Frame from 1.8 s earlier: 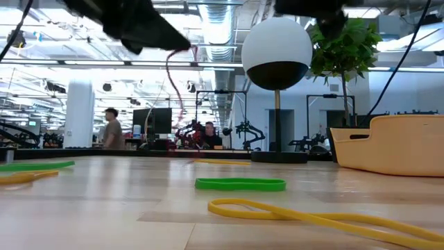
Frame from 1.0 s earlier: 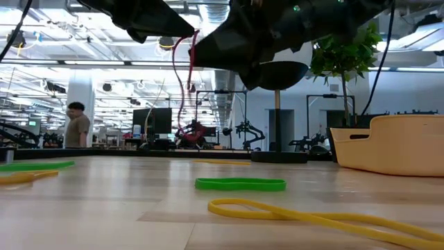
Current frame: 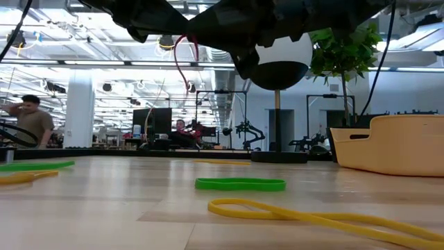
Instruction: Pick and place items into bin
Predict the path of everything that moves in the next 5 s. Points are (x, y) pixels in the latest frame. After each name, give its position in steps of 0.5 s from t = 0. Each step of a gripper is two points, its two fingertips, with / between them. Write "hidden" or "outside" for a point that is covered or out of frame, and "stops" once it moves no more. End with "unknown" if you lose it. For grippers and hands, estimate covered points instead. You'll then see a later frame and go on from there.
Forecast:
red rubber band: (187, 85) (196, 88) (204, 92) (259, 91) (346, 88) (393, 112) hidden hidden hidden hidden hidden
robot's left gripper: (192, 30)/(192, 30) (192, 30)/(192, 30) (190, 23)/(189, 21) (183, 43)/(182, 41) (180, 48)/(179, 46) (180, 48)/(180, 46) (180, 49)/(180, 46) (184, 43)/(184, 41) (184, 42)/(183, 40) (165, 47)/(164, 45) (78, 118)/(77, 118)
robot's right gripper: (188, 28)/(188, 36) (188, 30)/(188, 31) (192, 49)/(192, 50) (247, 61)/(247, 62) (357, 56)/(357, 56) (390, 93)/(391, 93) (411, 112)/(413, 108) outside outside outside outside

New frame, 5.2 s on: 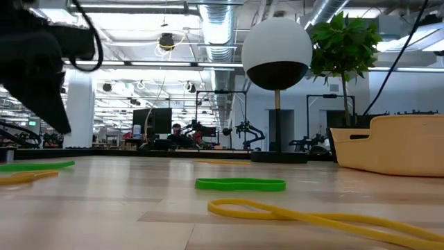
green rubber band: (36, 166) (42, 160) (46, 166) (52, 164) (60, 163) (67, 164) (74, 167) (74, 167) (76, 167) (116, 149) (183, 118)
robot's left gripper: (68, 130)/(68, 130) (65, 161)/(66, 163) (69, 163)/(70, 164) (75, 164)/(76, 165) (88, 162)/(89, 162) (100, 155)/(101, 155) (112, 152)/(112, 152) (103, 156)/(104, 157) (107, 158)/(110, 159) (106, 168)/(110, 170) (156, 130)/(156, 130)

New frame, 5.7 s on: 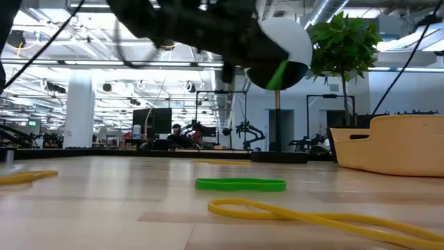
robot's left gripper: (283, 56)/(283, 56) (375, 73)/(375, 73) (386, 110)/(387, 110) (412, 111)/(421, 106) (371, 92)/(378, 86) (263, 12)/(265, 5) outside (113, 24)/(112, 19) (104, 5)/outside (104, 3)/outside (105, 2)/outside
robot's right gripper: outside outside outside/(373, 1) outside/(370, 4) outside/(371, 5) (375, 3)/(367, 16) (328, 16)/(323, 29) (262, 51)/(262, 63) (213, 44)/(212, 63) (257, 89)/(256, 102) (242, 169)/(243, 172)

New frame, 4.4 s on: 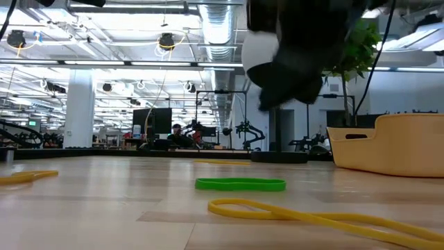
green rubber band: (240, 184) (240, 184) (239, 185) (312, 150) (384, 116) hidden hidden hidden hidden hidden hidden
robot's right gripper: (266, 101)/(265, 111) (244, 152)/(245, 157) (240, 200)/(241, 200) (254, 91)/(254, 92) (379, 87)/(379, 87) (410, 135)/(411, 133) (380, 109)/(382, 106) (260, 60)/(263, 63) (220, 132)/(225, 134) (205, 145)/(210, 147) (207, 161)/(212, 161)

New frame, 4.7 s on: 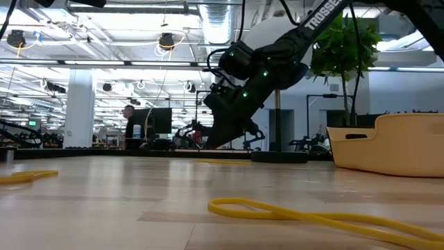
yellow rubber band: (223, 162) (223, 162) (223, 162) (292, 143) (361, 125) hidden hidden hidden hidden hidden hidden
robot's left gripper: (105, 3)/outside (104, 4)/outside (104, 4)/outside (103, 5)/outside (102, 6)/outside (102, 6)/outside (102, 6)/outside (102, 6)/outside (98, 9)/(96, 1) (38, 120)/(31, 118) (33, 145)/(27, 145)
robot's right gripper: (207, 145)/(212, 146) (209, 161)/(215, 161) (212, 161)/(213, 161) (265, 82)/(265, 82) (369, 87)/(369, 87) (385, 138)/(386, 138) (373, 125)/(376, 125) (314, 7)/(309, 22) (165, 27)/(167, 38) (156, 40)/(159, 51) (157, 42)/(160, 53)

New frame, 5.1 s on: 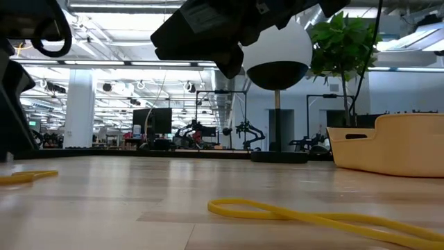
yellow rubber band: (25, 177) (28, 172) (32, 166) (67, 122) (109, 112) (144, 92) (150, 84) (180, 112) (261, 104) (342, 96) (364, 119)
robot's left gripper: (36, 145)/(31, 145) (34, 176)/(29, 180) (58, 159)/(57, 159) (91, 97)/(91, 97) (121, 88)/(121, 88) (157, 72)/(157, 72) (163, 63)/(163, 63) (151, 79)/(151, 78) (126, 104)/(125, 106) (122, 108)/(121, 109) (121, 112)/(120, 113)
robot's right gripper: (157, 43)/(160, 54) (158, 44)/(161, 55) (159, 46)/(162, 57) (135, 53)/(139, 63) (132, 73)/(140, 85) (137, 80)/(143, 90) (151, 104)/(152, 104) (150, 102)/(150, 102) (221, 76)/(221, 76) (362, 67)/(362, 67) (382, 105)/(383, 104)

